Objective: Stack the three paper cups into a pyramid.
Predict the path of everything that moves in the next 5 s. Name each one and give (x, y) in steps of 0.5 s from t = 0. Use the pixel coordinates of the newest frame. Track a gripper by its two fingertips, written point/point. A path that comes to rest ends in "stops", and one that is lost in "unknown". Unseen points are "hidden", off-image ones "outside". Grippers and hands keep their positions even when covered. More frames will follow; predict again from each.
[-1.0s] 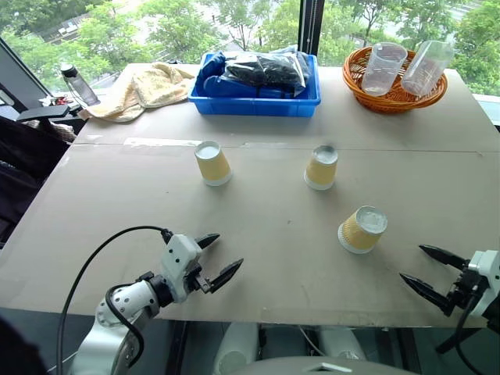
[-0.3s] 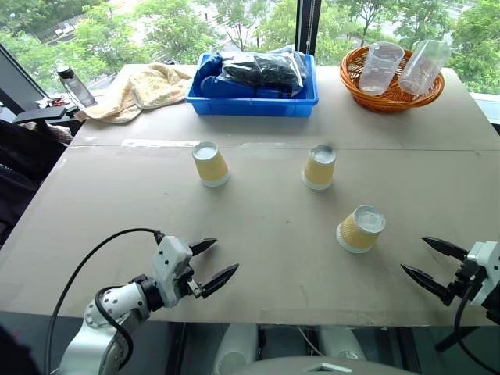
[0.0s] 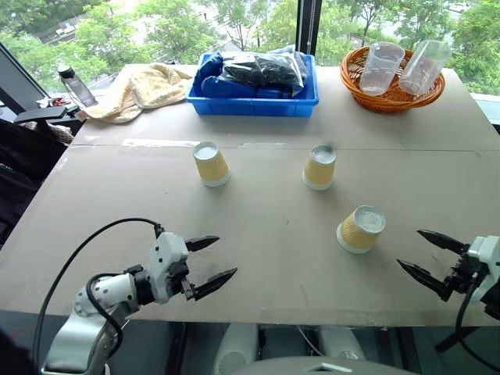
yellow paper cup: (360, 229) (358, 227) (358, 227) (336, 229) (290, 237) (288, 236) (287, 234) stops
yellow paper cup: (319, 167) (319, 167) (319, 167) (319, 167) (319, 167) (318, 167) (313, 165) (315, 166) (320, 175) (321, 200) (321, 226)
left gripper: (220, 237)/(237, 268) (242, 216)/(251, 259) (241, 216)/(249, 259) (233, 218)/(239, 262) (216, 215)/(216, 265) (212, 181)/(220, 227) (217, 164)/(236, 200) (212, 169)/(231, 203) (216, 172)/(232, 208) (223, 179)/(235, 219) (230, 186)/(237, 230)
right gripper: (416, 230)/(396, 259) (377, 204)/(359, 233) (370, 203)/(355, 230) (351, 210)/(335, 234) (306, 202)/(296, 238) (331, 152)/(313, 186) (327, 139)/(303, 162) (323, 141)/(300, 161) (329, 154)/(308, 171) (329, 178)/(310, 200) (330, 203)/(311, 228)

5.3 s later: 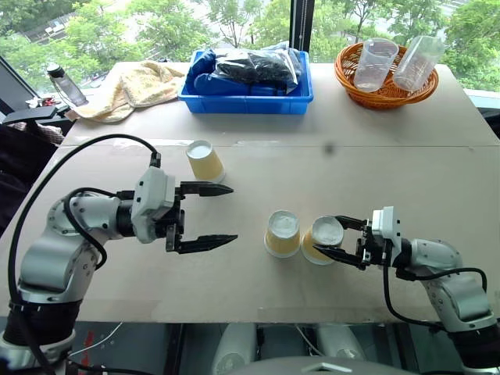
yellow paper cup: (205, 163) (209, 162) (210, 162) (210, 162) (218, 159) (232, 155) (271, 152) (305, 191) (319, 212) (321, 214) (323, 216)
left gripper: (234, 191)/(238, 236) (219, 171)/(239, 207) (206, 159)/(234, 182) (195, 150)/(229, 161) (202, 144)/(236, 154) (218, 135)/(248, 147) (269, 123)/(288, 149) (317, 162)/(323, 195) (337, 182)/(336, 220) (335, 182)/(335, 227) (323, 176)/(325, 222)
right gripper: (330, 217)/(312, 245) (341, 202)/(332, 243) (350, 188)/(338, 227) (355, 173)/(340, 210) (360, 169)/(344, 206) (366, 171)/(351, 208) (381, 185)/(370, 225) (388, 203)/(377, 246) (391, 209)/(381, 253) stops

